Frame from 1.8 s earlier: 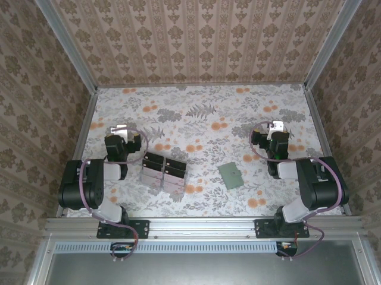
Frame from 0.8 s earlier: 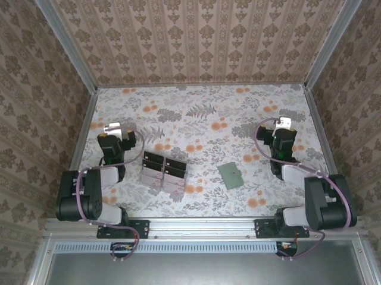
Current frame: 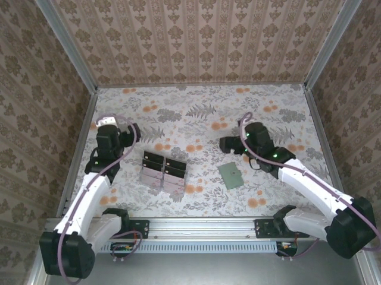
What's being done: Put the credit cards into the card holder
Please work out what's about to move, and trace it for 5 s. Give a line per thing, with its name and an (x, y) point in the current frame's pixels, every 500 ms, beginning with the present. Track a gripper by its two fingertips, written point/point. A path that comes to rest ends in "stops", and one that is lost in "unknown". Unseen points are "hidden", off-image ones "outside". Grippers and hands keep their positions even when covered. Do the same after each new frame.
clear card stand with black and pink cards: (164, 173) (164, 173) (164, 172) (166, 168) (182, 155) (203, 140) (226, 133) stops
robot's left gripper: (110, 133)/(132, 126) (129, 160)/(149, 154) (133, 159)/(152, 153) (141, 156)/(158, 149) (152, 152)/(169, 147) (180, 132)/(198, 129) (203, 122)/(221, 121) (188, 116)/(205, 114) (163, 136)/(182, 133) (158, 151)/(177, 147) (157, 152)/(176, 147)
robot's right gripper: (223, 140)/(243, 138) (193, 186)/(212, 176) (186, 188)/(204, 178) (186, 175)/(205, 169) (198, 157)/(217, 155) (218, 142)/(237, 144) (239, 135)/(258, 140) (236, 140)/(253, 143) (233, 171)/(247, 169) (231, 174)/(244, 172) (235, 173)/(240, 171)

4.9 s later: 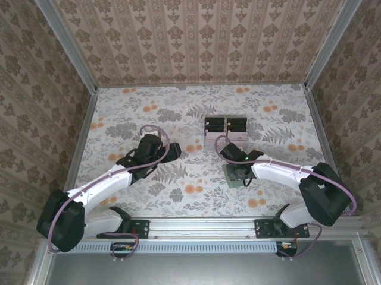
green card holder wallet: (234, 175) (236, 174) (208, 173) (203, 174) (199, 175) (194, 176) (196, 175) (197, 174) (198, 174) stops
robot's left gripper: (157, 152)/(176, 147) (157, 151)/(176, 146) (156, 154)/(175, 149) (154, 155)/(173, 149) (150, 158)/(168, 151) (150, 158)/(168, 151) (150, 158)/(168, 151) (156, 159)/(173, 153) (173, 162)/(188, 157) (184, 162)/(196, 158) (191, 161)/(195, 159)
robot's right gripper: (234, 173)/(241, 171) (236, 171)/(236, 171) (207, 171)/(208, 171) (189, 171)/(200, 168) (190, 174)/(201, 170) (194, 173)/(203, 170) (199, 173)/(202, 172) (203, 171)/(203, 171) (201, 171)/(201, 171) (201, 168)/(202, 168) (201, 167)/(201, 167)

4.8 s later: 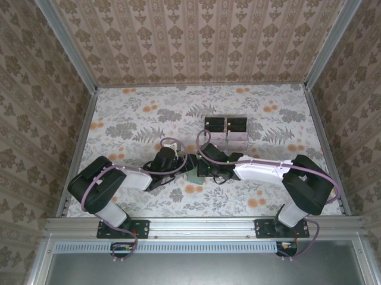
green card holder wallet: (197, 172) (197, 170) (195, 170) (194, 170) (192, 170) (191, 171) (189, 172) (188, 172) stops
robot's left gripper: (188, 162)/(197, 159) (193, 160)/(193, 160) (187, 160)/(188, 160) (175, 160)/(186, 158) (176, 158)/(189, 157) (180, 158)/(193, 157) (179, 160)/(191, 159) (169, 166)/(178, 164) (166, 169)/(175, 167) (162, 170)/(175, 168) (160, 168)/(174, 167)
robot's right gripper: (201, 168)/(201, 168) (202, 167)/(203, 167) (208, 167)/(208, 167) (202, 164)/(202, 164) (200, 162)/(201, 162) (198, 159)/(199, 159) (198, 159)/(198, 159) (205, 165)/(205, 165) (216, 169)/(218, 169) (203, 164)/(212, 165) (194, 169)/(203, 169)

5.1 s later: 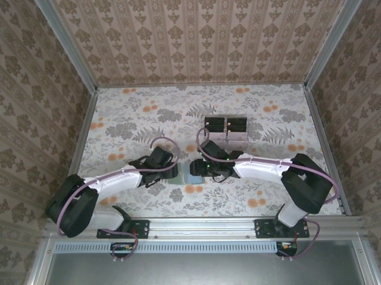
robot's left gripper: (160, 170)/(173, 169) (159, 172)/(171, 171) (159, 171)/(171, 171) (159, 171)/(171, 170) (159, 170)/(171, 169) (148, 164)/(162, 160) (147, 166)/(162, 161) (159, 171)/(175, 169) (158, 173)/(174, 172) stops
robot's right gripper: (193, 170)/(202, 170) (191, 170)/(200, 170) (189, 171)/(198, 171) (184, 168)/(192, 170) (183, 168)/(191, 169) (173, 167)/(181, 168) (169, 169)/(178, 169) (189, 163)/(198, 163) (189, 167)/(198, 167) (188, 169)/(197, 169) (184, 169)/(192, 170)

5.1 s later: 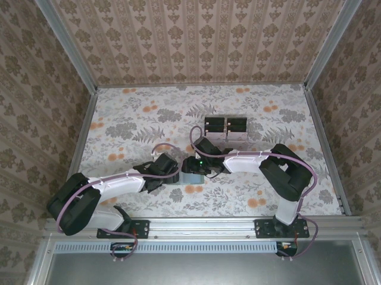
robot's left gripper: (157, 173)/(174, 172) (157, 171)/(173, 170) (157, 172)/(174, 172) (157, 172)/(174, 172) (157, 175)/(173, 176) (163, 174)/(178, 177) (165, 176)/(181, 179) (164, 176)/(180, 178) (164, 175)/(180, 178) (164, 175)/(180, 178) (162, 170)/(179, 172)
robot's right gripper: (183, 169)/(192, 170) (181, 168)/(190, 169) (179, 168)/(187, 170) (179, 168)/(187, 170) (176, 167)/(184, 169) (175, 167)/(183, 169) (174, 166)/(183, 169) (174, 166)/(183, 169) (178, 160)/(187, 163) (179, 163)/(188, 166) (175, 166)/(184, 168)

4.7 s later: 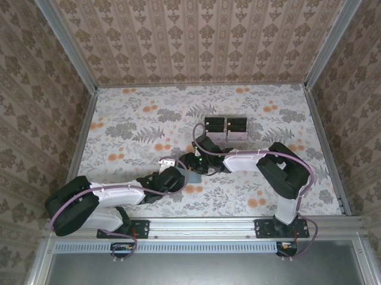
robot's left gripper: (164, 175)/(180, 177) (154, 167)/(173, 168) (144, 172)/(164, 169) (146, 171)/(167, 169) (144, 161)/(164, 156) (146, 161)/(165, 156) stops
robot's right gripper: (179, 166)/(188, 168) (167, 162)/(176, 165) (163, 169)/(173, 170) (179, 148)/(189, 146) (206, 146)/(214, 140) (210, 144)/(216, 137) stops

